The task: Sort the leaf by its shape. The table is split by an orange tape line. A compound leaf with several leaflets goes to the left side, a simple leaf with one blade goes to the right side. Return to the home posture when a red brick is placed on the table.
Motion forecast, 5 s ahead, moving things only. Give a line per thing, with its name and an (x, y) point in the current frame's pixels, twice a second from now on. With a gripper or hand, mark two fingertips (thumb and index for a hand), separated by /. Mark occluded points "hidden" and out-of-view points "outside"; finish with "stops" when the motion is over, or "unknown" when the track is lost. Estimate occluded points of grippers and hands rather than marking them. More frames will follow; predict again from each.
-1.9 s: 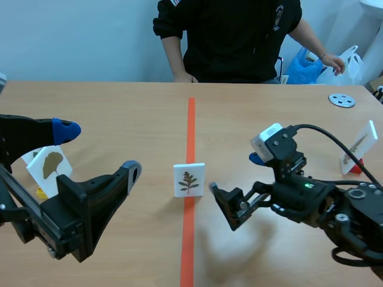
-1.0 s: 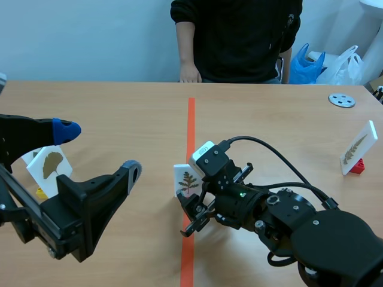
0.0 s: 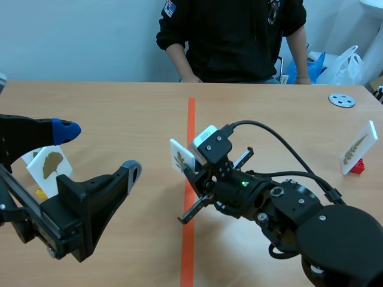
white card with branched compound leaf: (183, 159) (286, 147) (355, 149) (369, 159) (369, 158) (365, 166) (363, 169) (363, 169) hidden hidden hidden
white card with small round leaf: hidden hidden hidden hidden hidden hidden hidden hidden hidden (185, 142) (183, 179)
hand on the left: (202, 83)/(196, 90) (202, 83)/(196, 90) (202, 83)/(196, 90) (202, 83)/(197, 90) (204, 83)/(199, 90) (209, 84)/(203, 91) (214, 85)/(208, 92) (211, 85)/(206, 92) (210, 93)/(201, 101) (201, 131)/(178, 147) (200, 182)/(164, 186)
robot's left gripper: (75, 131)/(130, 161) (75, 131)/(130, 161) (75, 131)/(130, 161) (75, 131)/(130, 161) (75, 131)/(130, 161) (75, 131)/(130, 161) (75, 131)/(130, 161) (75, 131)/(130, 162) (73, 133)/(127, 165) (63, 129)/(119, 158) (63, 129)/(119, 158)
robot's right gripper: (186, 166)/(188, 165) (281, 134)/(284, 133) (361, 157)/(364, 157) (370, 158)/(373, 158) (369, 163)/(373, 163) (358, 161)/outside (372, 116)/outside (347, 108)/outside (322, 136)/(382, 112) (321, 137)/(379, 114) (321, 137)/(379, 114)

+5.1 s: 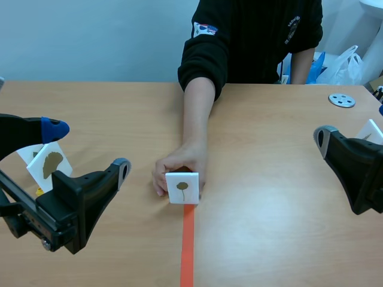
white card with small round leaf: (183, 188) (183, 188) (183, 188) (183, 188) (183, 188) (183, 188) (185, 193) (190, 201) (172, 196) (121, 172) (90, 175)
hand on the left: (200, 193)/(162, 194) (199, 138)/(177, 141) (198, 83)/(191, 89) (201, 82)/(195, 88) (203, 80)/(198, 86) (205, 80)/(200, 85) (204, 80)/(199, 85) stops
hand on the right: outside outside (276, 85)/(281, 92) (283, 82)/(289, 85) (288, 84)/(295, 85) (291, 84)/(299, 85) (309, 84)/(317, 83) (335, 83)/(346, 83) (351, 83)/(363, 83) outside outside
robot's left gripper: (63, 129)/(119, 158) (78, 151)/(124, 180) (120, 162)/(156, 186) (167, 166)/(200, 194) (182, 171)/(212, 202) (176, 173)/(206, 203) (186, 185)/(194, 192) (190, 189)/(190, 189) (193, 187)/(194, 188) (120, 160)/(120, 160) (90, 167)/(91, 167)
robot's right gripper: (321, 137)/(379, 114) (321, 137)/(379, 114) (321, 137)/(379, 114) (321, 137)/(380, 114) (321, 137)/(380, 114) (321, 136)/(380, 113) (322, 132)/(381, 110) (323, 131)/(382, 109) (324, 128)/(382, 107) stops

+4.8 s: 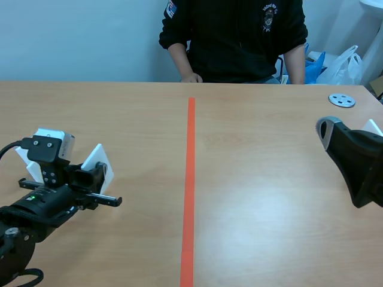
white card with small round leaf: (97, 171) (80, 180) (73, 181) (73, 178) stops
red and green brick flower: hidden hidden hidden hidden hidden hidden hidden (186, 141) (188, 162) (190, 184) (190, 184)
hand on the left: (202, 80)/(196, 84) (202, 80)/(196, 84) (202, 80)/(196, 84) (203, 80)/(197, 85) (210, 82)/(204, 88) (217, 84)/(210, 90) (226, 84)/(220, 91) (220, 120)/(180, 115) (214, 167)/(156, 156) (217, 190)/(160, 182) (214, 144)/(167, 142)
robot's left gripper: (98, 165)/(99, 165) (78, 173)/(78, 173) (68, 169)/(72, 169) (63, 168)/(91, 168) (88, 108)/(127, 112) (114, 126)/(166, 144) (89, 157)/(143, 177) (79, 148)/(134, 167) stops
robot's right gripper: (324, 128)/outside (324, 127)/outside (324, 127)/outside (324, 127)/outside (324, 127)/outside (322, 130)/(380, 108) (341, 153)/outside (343, 158)/outside (343, 158)/outside (343, 158)/outside (344, 154)/outside

